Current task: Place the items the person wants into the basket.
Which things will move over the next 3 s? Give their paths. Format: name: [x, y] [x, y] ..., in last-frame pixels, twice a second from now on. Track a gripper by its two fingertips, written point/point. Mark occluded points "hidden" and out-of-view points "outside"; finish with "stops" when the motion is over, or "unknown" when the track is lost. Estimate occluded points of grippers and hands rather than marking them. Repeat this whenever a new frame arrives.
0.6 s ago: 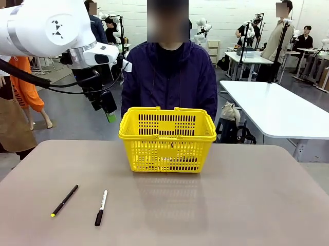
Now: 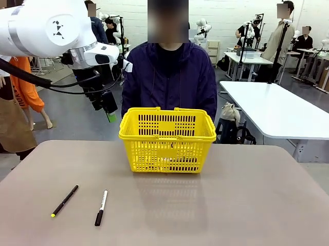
robot's left gripper: [114, 121]/[101, 110] [113, 121]/[100, 110] [69, 100]/[66, 89] [25, 109]/[33, 100] [5, 113]/[14, 104] stops

